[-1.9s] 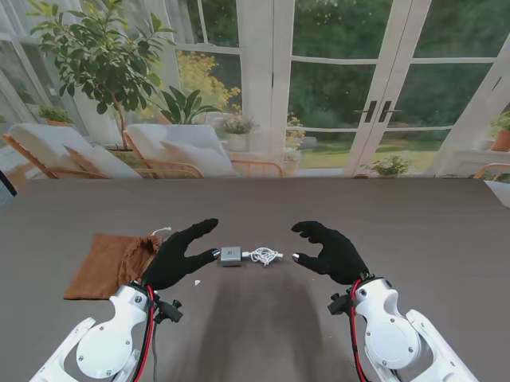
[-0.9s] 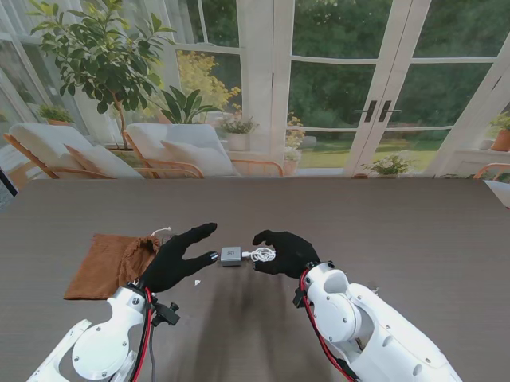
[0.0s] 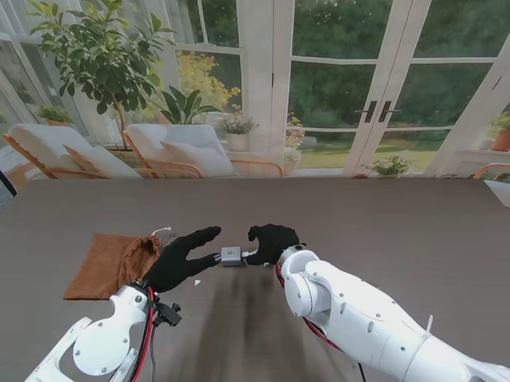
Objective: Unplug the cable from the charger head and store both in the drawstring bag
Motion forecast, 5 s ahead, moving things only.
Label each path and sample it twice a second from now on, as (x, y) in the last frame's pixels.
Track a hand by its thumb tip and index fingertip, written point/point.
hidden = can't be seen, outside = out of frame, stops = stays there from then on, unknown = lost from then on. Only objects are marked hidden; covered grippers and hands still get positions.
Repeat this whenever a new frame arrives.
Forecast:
gray charger head: (231, 255) (231, 255) (231, 255) (232, 252) (234, 251) (239, 255) (248, 248) (248, 239) (245, 234) stops
coiled white cable: (262, 255) (262, 255) (262, 255) (260, 257) (260, 259) (265, 258) (268, 244) (268, 232) (267, 228) stops
left hand: (220, 258)/(220, 229) (222, 259)/(222, 232) (223, 259)/(225, 234) (225, 259)/(227, 236) (227, 259)/(229, 237) (226, 257)/(226, 236) (227, 255)/(226, 232) (233, 248)/(234, 217) (242, 245)/(242, 211) (251, 245)/(246, 215) (256, 248)/(247, 221)
right hand: (245, 259)/(249, 238) (247, 260)/(250, 241) (249, 261)/(251, 244) (249, 263)/(247, 245) (251, 267)/(245, 247) (258, 267)/(247, 245) (264, 256)/(248, 230) (266, 249)/(247, 219) (266, 247)/(244, 214) stops

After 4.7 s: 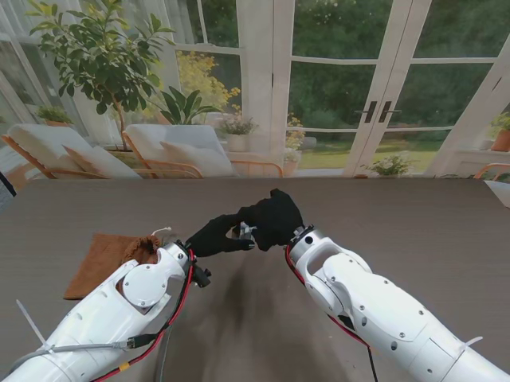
gray charger head: (241, 233) (241, 236) (239, 239) (237, 242) (234, 245) (231, 248) (229, 251) (229, 252) (229, 255) stops
coiled white cable: (265, 228) (265, 226) (265, 223) (265, 224) (262, 225) (259, 227) (257, 228) (257, 231) (257, 232) (257, 235) (257, 239)
left hand: (253, 245)/(247, 217) (257, 250)/(246, 223) (259, 253)/(253, 230) (258, 255)/(254, 242) (254, 258)/(251, 246) (251, 261)/(247, 250) (249, 264)/(245, 253) (249, 265)/(245, 255) (249, 268)/(245, 258) stops
right hand: (263, 248)/(241, 213) (263, 248)/(242, 213) (266, 244)/(245, 211) (267, 244)/(246, 212) (268, 243)/(247, 211) (269, 241)/(251, 210) (265, 239)/(253, 213) (263, 239)/(256, 217) (262, 239)/(258, 221) (259, 242)/(257, 226) (256, 246)/(256, 228)

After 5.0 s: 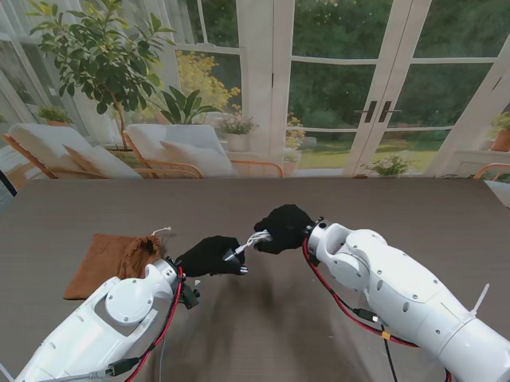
gray charger head: (227, 257) (227, 258) (228, 259) (228, 261) (228, 265) (228, 272) (228, 275) (231, 271) (233, 269) stops
coiled white cable: (257, 239) (255, 239) (259, 235) (260, 229) (261, 224) (264, 218) (266, 214) stops
left hand: (246, 270)/(243, 261) (245, 271)/(242, 262) (247, 271)/(243, 263) (246, 275)/(242, 266) (243, 281)/(241, 270) (239, 289)/(240, 275) (234, 292)/(239, 278) (237, 284)/(246, 266) (241, 281)/(250, 263) stops
right hand: (256, 246)/(256, 228) (249, 245)/(254, 232) (253, 240)/(259, 231) (257, 235)/(263, 226) (260, 230)/(267, 221) (263, 224)/(270, 215) (265, 220)/(273, 211) stops

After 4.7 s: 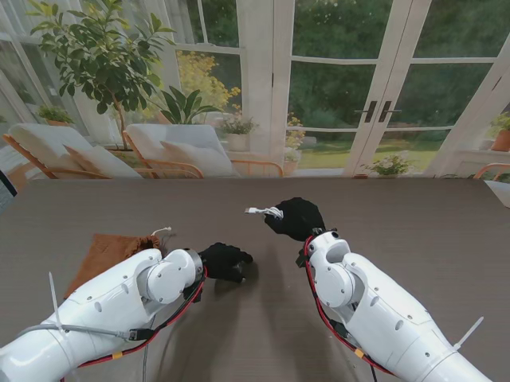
left hand: (243, 279)/(252, 261) (245, 282)/(254, 259) (247, 284)/(255, 258) (248, 286)/(256, 257) (247, 286)/(256, 256) (243, 287)/(250, 258) (238, 283)/(244, 255) (224, 265)/(224, 238) (183, 253)/(177, 239) (151, 257)/(138, 254) (139, 262)/(124, 261)

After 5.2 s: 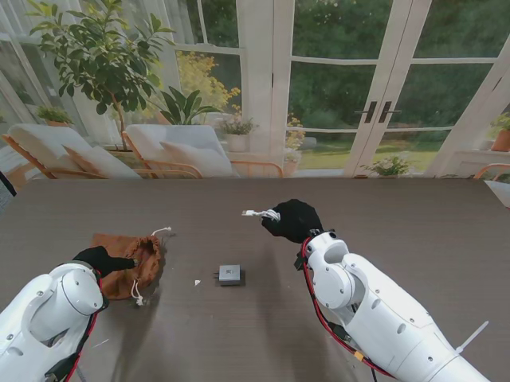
coiled white cable: (265, 214) (265, 215) (268, 216) (269, 216) (271, 216) (271, 216) (271, 216) (270, 216) (264, 210) (253, 205) (240, 210)
brown drawstring bag: (114, 267) (114, 267) (114, 267) (114, 267) (115, 267) (118, 267) (119, 267) (121, 267) (138, 253) (167, 234) (190, 226)
left hand: (137, 263)/(122, 263) (138, 261)/(121, 264) (142, 258)/(123, 266) (147, 258)/(129, 266) (149, 260)/(135, 265) (144, 263)/(137, 264) (138, 262)/(134, 262) (134, 254)/(130, 255) (149, 231)/(141, 236) (174, 207)/(165, 209) (193, 203)/(185, 200)
right hand: (263, 220)/(271, 212) (264, 221)/(272, 212) (266, 223)/(274, 213) (268, 223)/(276, 213) (268, 223)/(277, 213) (269, 223)/(277, 213) (269, 223)/(277, 213) (268, 222)/(277, 213) (262, 217)/(270, 207) (250, 212)/(258, 201) (239, 217)/(247, 204)

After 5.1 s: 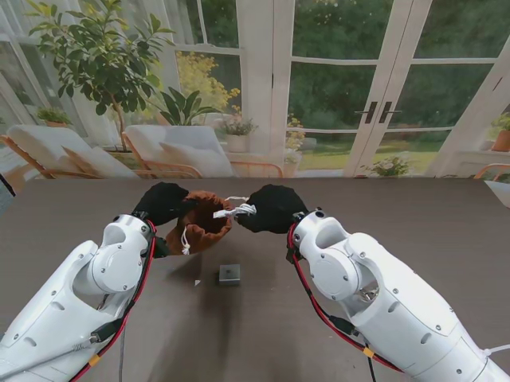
coiled white cable: (238, 211) (229, 220) (230, 219) (234, 221) hidden hidden hidden hidden hidden hidden hidden
brown drawstring bag: (194, 225) (210, 226) (216, 229) (219, 232) (223, 234) (226, 235) (229, 236) (226, 238) (210, 238) (195, 238) (185, 240)
left hand: (196, 203)/(188, 199) (217, 205)/(208, 199) (227, 206)/(215, 201) (232, 207)/(221, 202) (235, 208)/(225, 203) (239, 208)/(230, 203) (243, 208)/(234, 204) (238, 208)/(229, 203) (218, 206)/(208, 200) (199, 205)/(189, 199) (188, 208)/(177, 201)
right hand: (237, 218)/(245, 205) (221, 230)/(234, 213) (220, 230)/(234, 213) (224, 233)/(239, 216) (230, 234)/(243, 216) (235, 236)/(243, 218) (240, 239)/(244, 219) (245, 232)/(251, 210) (241, 214)/(253, 185) (245, 230)/(253, 206) (237, 256)/(242, 232)

